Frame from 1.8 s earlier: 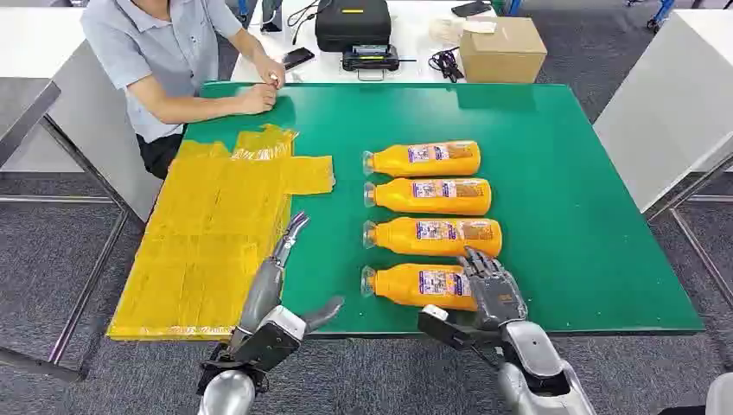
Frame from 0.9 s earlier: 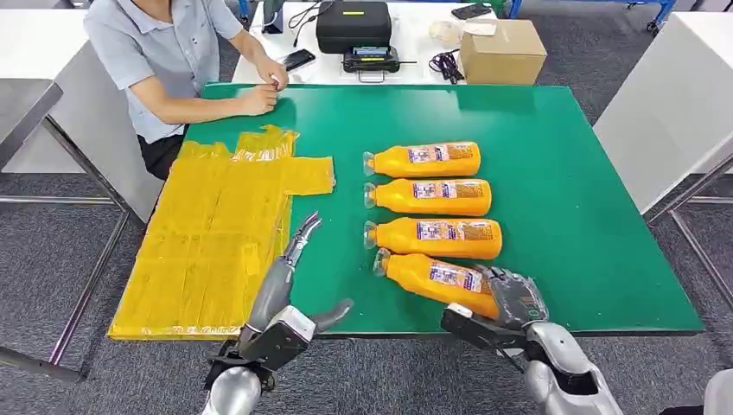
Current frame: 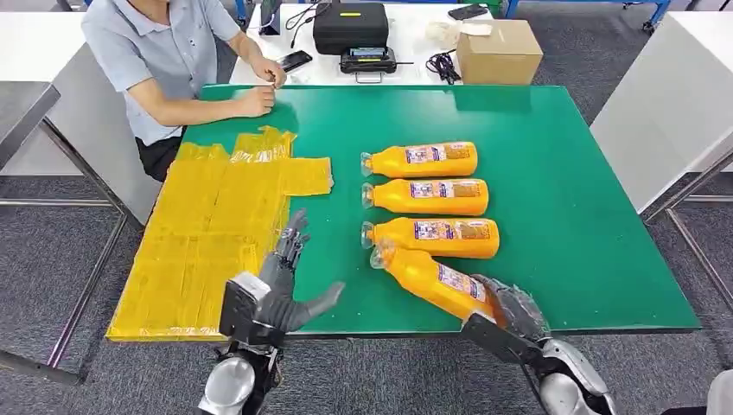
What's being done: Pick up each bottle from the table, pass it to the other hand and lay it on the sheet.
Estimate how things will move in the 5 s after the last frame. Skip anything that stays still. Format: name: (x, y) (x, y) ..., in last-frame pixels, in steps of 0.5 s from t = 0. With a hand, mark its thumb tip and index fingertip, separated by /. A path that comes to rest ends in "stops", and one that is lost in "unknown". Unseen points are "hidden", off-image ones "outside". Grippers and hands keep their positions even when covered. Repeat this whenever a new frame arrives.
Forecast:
orange bottle: (442, 285) (426, 275) (410, 244) (384, 252) (359, 260) (342, 264) (339, 261) (314, 239) (284, 213) (276, 223) (267, 233)
left robot hand: (342, 285)/(306, 217) (348, 295)/(318, 232) (355, 311)/(342, 256) (355, 299)/(335, 252) (354, 288)/(328, 248) (352, 279)/(322, 244) (349, 273)/(318, 239) (325, 262)/(309, 213) (297, 250)/(298, 182) (293, 251)/(292, 194) (290, 251)/(286, 206)
right robot hand: (472, 324)/(473, 276) (452, 328)/(458, 272) (431, 292)/(443, 240) (410, 300)/(419, 246) (390, 307)/(395, 252) (376, 315)/(378, 254) (371, 322)/(373, 249) (377, 325)/(385, 250) (385, 328)/(402, 253) (381, 323)/(399, 250) (378, 319)/(395, 246)

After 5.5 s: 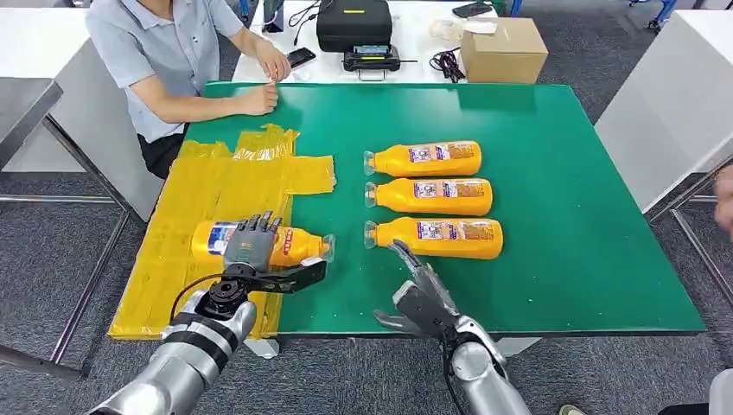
orange bottle: (259, 243) (259, 243) (259, 243) (259, 243) (259, 243) (257, 243) (250, 240) (242, 238) (231, 204) (230, 168) (236, 153)
orange bottle: (436, 237) (436, 237) (436, 237) (436, 237) (439, 241) (451, 258) (450, 257) (448, 256) (448, 252) (449, 241) (443, 238)
left robot hand: (286, 252)/(279, 218) (294, 255)/(294, 207) (302, 258)/(309, 197) (351, 290)/(348, 212) (391, 315)/(379, 225) (392, 315)/(381, 225) (393, 316)/(382, 227) (394, 317)/(384, 229) (399, 323)/(394, 234) (405, 329)/(402, 238) (401, 320)/(391, 233)
right robot hand: (374, 314)/(392, 242) (384, 316)/(397, 242) (393, 319)/(402, 242) (421, 296)/(430, 227) (444, 277)/(452, 216) (446, 277)/(454, 216) (453, 279)/(461, 221) (460, 282)/(469, 225) (465, 275)/(472, 221) (470, 265)/(472, 219) (465, 269)/(467, 224)
human hand (seated person) on the left: (274, 84)/(276, 99) (274, 83)/(278, 99) (275, 83)/(279, 99) (321, 156)/(320, 171) (366, 221)/(360, 236) (387, 245)/(380, 265) (348, 240)/(341, 259) (309, 234)/(301, 252) (282, 194)/(276, 211) (273, 160)/(268, 177) (270, 128)/(267, 144)
human hand (seated person) on the right: (271, 76)/(279, 80) (272, 75)/(280, 80) (273, 75)/(281, 79) (220, 102)/(219, 110) (179, 127)/(170, 137) (185, 138)/(172, 143) (178, 135)/(169, 142) (170, 132)/(166, 141) (164, 127)/(161, 138) (161, 122)/(156, 133) (159, 124)/(154, 135)

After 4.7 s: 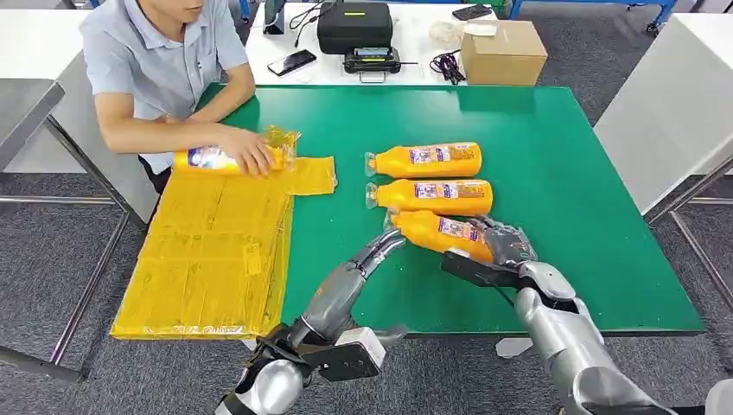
orange bottle: (233, 159) (239, 148) (245, 138) stops
orange bottle: (450, 236) (439, 238) (427, 241) (387, 244) (346, 247) (326, 249) (320, 250) (340, 237) (286, 222) (275, 234) (265, 246)
left robot hand: (407, 330)/(404, 238) (397, 314)/(382, 229) (388, 297)/(360, 219) (378, 289)/(347, 229) (367, 281)/(334, 238) (357, 274)/(321, 239) (347, 268)/(309, 235) (356, 265)/(317, 216) (298, 249)/(298, 195) (292, 252)/(289, 207) (286, 255)/(281, 220)
right robot hand: (472, 263)/(472, 220) (460, 273)/(463, 227) (449, 283)/(455, 234) (409, 290)/(414, 237) (370, 298)/(373, 240) (350, 306)/(351, 238) (342, 316)/(342, 234) (355, 316)/(369, 243) (363, 308)/(373, 232) (361, 306)/(371, 230) (360, 303)/(368, 229)
human hand (seated person) on the left: (273, 155)/(267, 172) (267, 111)/(267, 126) (262, 66)/(267, 80) (266, 74)/(270, 86) (269, 82)/(273, 93) stops
human hand (seated person) on the right: (160, 119)/(153, 131) (159, 128)/(154, 138) (157, 136)/(155, 146) (160, 140)/(158, 149) (163, 144)/(162, 152) stops

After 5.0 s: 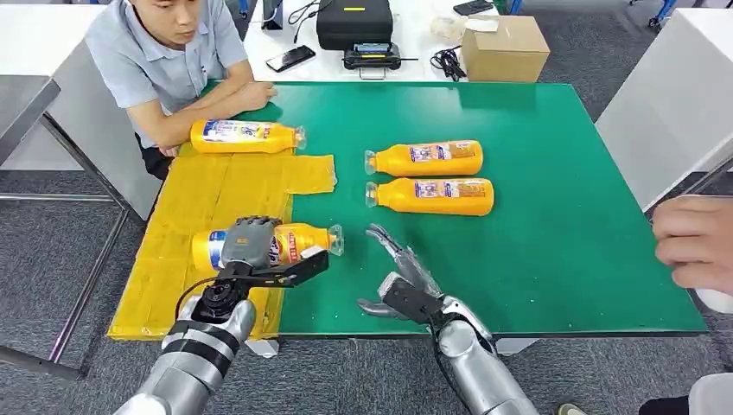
orange bottle: (265, 246) (271, 236) (271, 236) (272, 242) (273, 243) (273, 243) (273, 243) (273, 243) (273, 243) (268, 238) (251, 205)
orange bottle: (432, 196) (432, 196) (432, 196) (432, 196) (432, 196) (434, 209) (438, 226) (441, 255) (441, 254) (441, 251) (445, 243)
left robot hand: (286, 255)/(281, 220) (282, 251)/(278, 216) (282, 251)/(278, 216) (307, 254)/(313, 200) (316, 255)/(325, 192) (332, 264)/(329, 195) (351, 275)/(332, 200) (363, 283)/(334, 203) (369, 287)/(343, 208) (376, 294)/(353, 214) (381, 300)/(361, 219)
right robot hand: (360, 303)/(368, 229) (359, 303)/(368, 229) (360, 302)/(370, 229) (367, 307)/(377, 235) (370, 309)/(380, 236) (390, 297)/(400, 226) (415, 280)/(425, 213) (433, 273)/(439, 206) (443, 275)/(449, 216) (454, 273)/(459, 221) (463, 266)/(467, 221)
human hand (seated person) on the left: (271, 84)/(275, 94) (271, 84)/(275, 94) (271, 84)/(275, 94) (271, 84)/(275, 94) (272, 87)/(277, 100) (310, 138)/(311, 154) (356, 199)/(354, 219) (379, 243)/(380, 268) (365, 227)/(369, 253) (323, 217)/(320, 241) (258, 191)/(246, 210)

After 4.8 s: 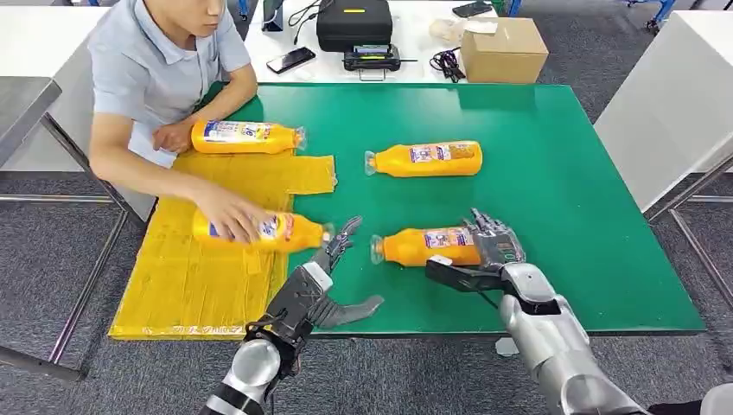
orange bottle: (260, 230) (237, 166) (240, 164) stops
orange bottle: (442, 246) (450, 238) (460, 230) (395, 225) (358, 232) (347, 244) (342, 254) (344, 251) (337, 235) (312, 231) (279, 230)
left robot hand: (381, 299)/(360, 219) (381, 300)/(362, 220) (370, 277)/(339, 209) (347, 268)/(322, 222) (350, 268)/(327, 231) (355, 267)/(330, 224) (358, 263)/(331, 215) (360, 256)/(330, 216) (362, 257)/(325, 207) (335, 253)/(322, 201) (309, 250)/(307, 199)
right robot hand: (460, 268)/(465, 220) (467, 263)/(471, 224) (473, 259)/(487, 224) (408, 269)/(421, 223) (374, 281)/(386, 230) (365, 295)/(376, 243) (359, 306)/(371, 254) (359, 303)/(372, 252) (361, 319)/(366, 250) (364, 314)/(371, 243) (365, 309)/(374, 238)
human hand (seated person) on the left: (273, 217)/(257, 237) (236, 152)/(230, 170) (225, 82)/(227, 96) (268, 69)/(268, 82) (280, 74)/(278, 86) stops
human hand (seated person) on the right: (158, 132)/(155, 146) (159, 134)/(156, 147) (158, 138)/(155, 152) (159, 138)/(156, 152) (165, 138)/(167, 150) stops

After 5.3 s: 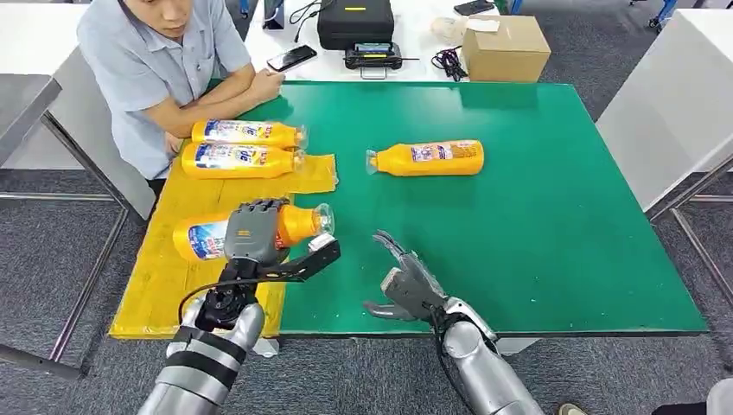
orange bottle: (251, 234) (250, 242) (255, 240) (260, 239) (266, 238) (272, 243) stops
orange bottle: (426, 158) (426, 158) (426, 158) (426, 158) (426, 158) (426, 158) (428, 159) (430, 159) (444, 222) (443, 252) (444, 245)
left robot hand: (292, 249)/(287, 201) (289, 255)/(285, 212) (293, 253)/(292, 214) (297, 251)/(298, 215) (303, 251)/(307, 214) (318, 258)/(325, 203) (332, 260)/(323, 195) (347, 261)/(317, 188) stops
right robot hand: (365, 305)/(373, 235) (368, 305)/(377, 236) (368, 304)/(376, 235) (368, 302)/(376, 234) (369, 303)/(377, 234) (376, 310)/(385, 243) (398, 296)/(405, 230) (424, 277)/(428, 211) (441, 269)/(444, 207) (450, 265)/(449, 204) (446, 275)/(444, 214)
human hand (seated person) on the left: (283, 76)/(281, 88) (283, 76)/(281, 88) (283, 76)/(281, 89) (283, 77)/(281, 89) (283, 78)/(280, 89) (281, 76)/(280, 88) (324, 105)/(321, 120) (378, 143)/(372, 159) (400, 220)/(391, 237) (401, 240)/(387, 259) (402, 241)/(388, 258)
human hand (seated person) on the right: (167, 138)/(172, 150) (167, 138)/(172, 150) (168, 138)/(173, 151) (169, 139)/(173, 152) (169, 140)/(174, 152) (168, 138)/(172, 151) (164, 137)/(165, 151) (159, 137)/(157, 151) (155, 139)/(153, 154) stops

